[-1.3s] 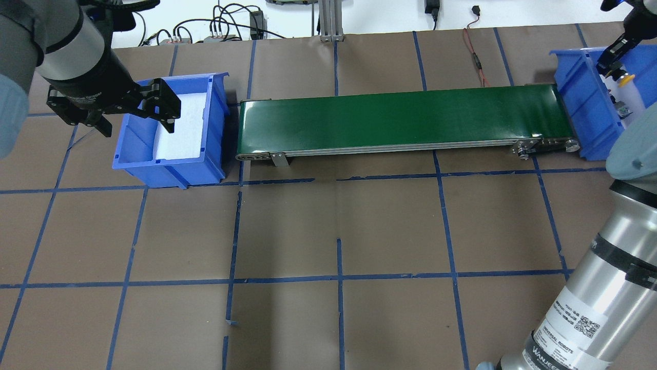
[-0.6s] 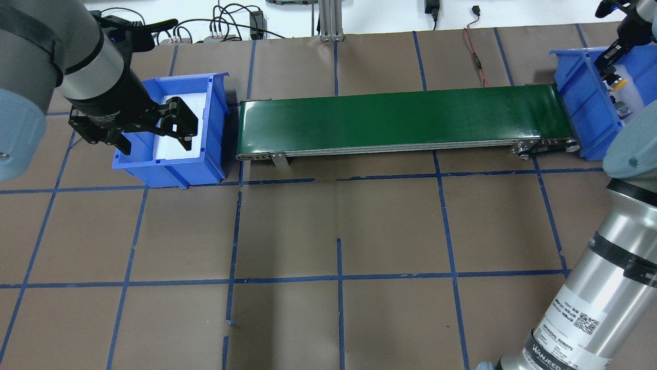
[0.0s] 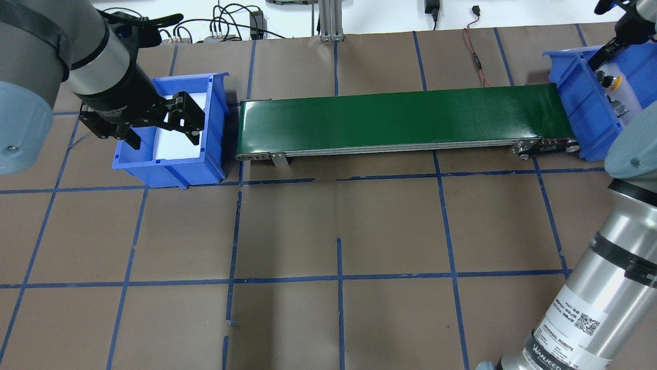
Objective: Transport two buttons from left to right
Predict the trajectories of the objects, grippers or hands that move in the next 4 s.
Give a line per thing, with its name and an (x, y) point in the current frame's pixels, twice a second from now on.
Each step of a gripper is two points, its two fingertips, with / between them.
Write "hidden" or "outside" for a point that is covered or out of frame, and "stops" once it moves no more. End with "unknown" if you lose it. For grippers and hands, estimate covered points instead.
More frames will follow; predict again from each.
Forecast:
robot's right gripper: (589, 72)/(611, 56) (596, 64)/(620, 47) (598, 45)/(623, 27) (499, 27)/(529, 15) (436, 41)/(473, 35) (441, 79)/(485, 75) (456, 122)/(506, 118) (476, 123)/(530, 116) (482, 124)/(537, 116)

